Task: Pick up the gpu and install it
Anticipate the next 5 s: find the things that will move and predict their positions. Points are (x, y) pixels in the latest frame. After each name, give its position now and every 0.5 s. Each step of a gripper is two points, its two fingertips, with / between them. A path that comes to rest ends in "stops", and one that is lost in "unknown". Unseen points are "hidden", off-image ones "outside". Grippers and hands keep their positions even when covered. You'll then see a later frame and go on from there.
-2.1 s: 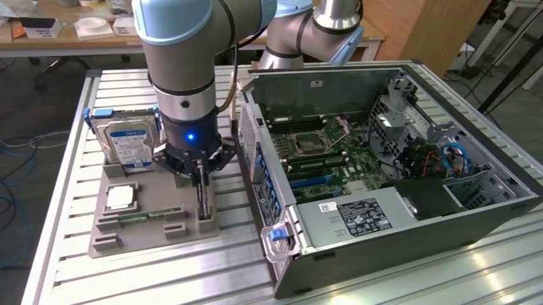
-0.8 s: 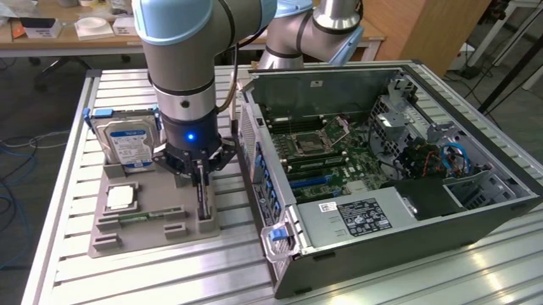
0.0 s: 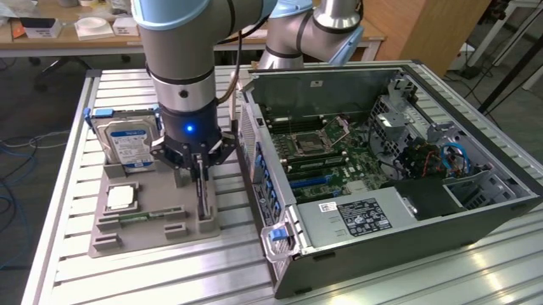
graphics card: (201, 182) (200, 177) (199, 173) (199, 168) (198, 166) (198, 164) (198, 161) (198, 158) (197, 151) (196, 143) (195, 131)
gripper: (205, 178)/(196, 179) (204, 174)/(195, 175) (204, 168)/(194, 169) (203, 163)/(194, 163) (203, 158)/(193, 158) (203, 158)/(193, 158) (203, 158)/(193, 158) (203, 155)/(193, 156) (202, 149)/(192, 150) (201, 141)/(191, 142) (201, 131)/(189, 131)

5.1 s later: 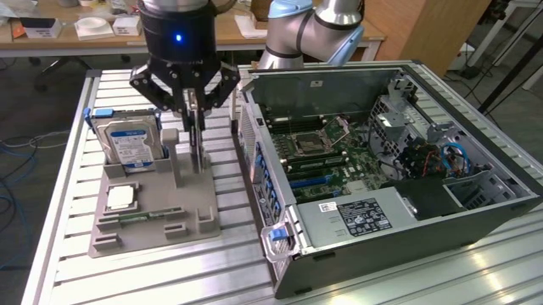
graphics card: (194, 129) (193, 116) (194, 108) (195, 104) (203, 104) (209, 103) (215, 102) (221, 102) (225, 102) (232, 101) (242, 100)
gripper: (200, 129)/(189, 129) (199, 117)/(188, 117) (198, 106)/(186, 107) (201, 106)/(189, 106) (208, 105)/(196, 106) (214, 105)/(203, 105) (220, 104)/(208, 105) (225, 104)/(213, 104) (229, 103)/(217, 104) (235, 103)/(224, 103) (245, 102)/(234, 103)

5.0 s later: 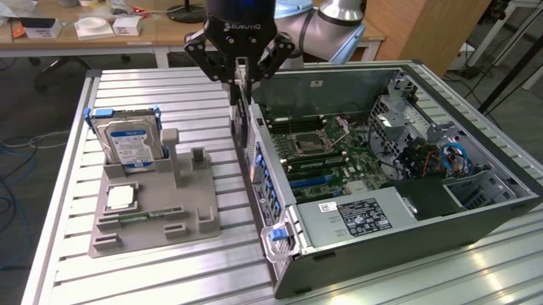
graphics card: (242, 100) (247, 100) (252, 99) (257, 99) (260, 98) (260, 98) (264, 98) (274, 98) (283, 97) (293, 97) (302, 96)
gripper: (245, 102)/(234, 103) (255, 101)/(243, 102) (262, 101)/(251, 101) (263, 101)/(252, 101) (263, 101)/(252, 101) (263, 100)/(252, 101) (265, 100)/(254, 101) (275, 100)/(264, 100) (286, 99)/(276, 99) (296, 98)/(286, 98) (306, 97)/(297, 97)

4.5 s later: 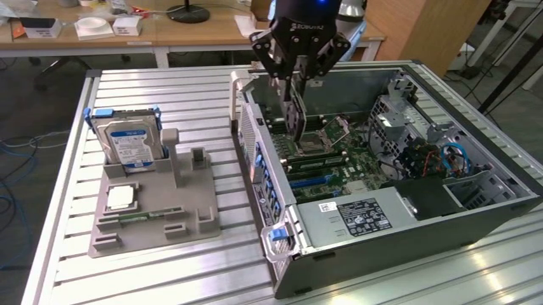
graphics card: (293, 97) (302, 96) (312, 95) (322, 94) (330, 92) (337, 92) (343, 91) (350, 90) stops
gripper: (296, 98)/(286, 98) (306, 97)/(297, 97) (316, 96)/(306, 97) (325, 95)/(316, 96) (335, 94)/(326, 95) (341, 94)/(331, 95) (349, 93)/(340, 94) (357, 92)/(348, 93) stops

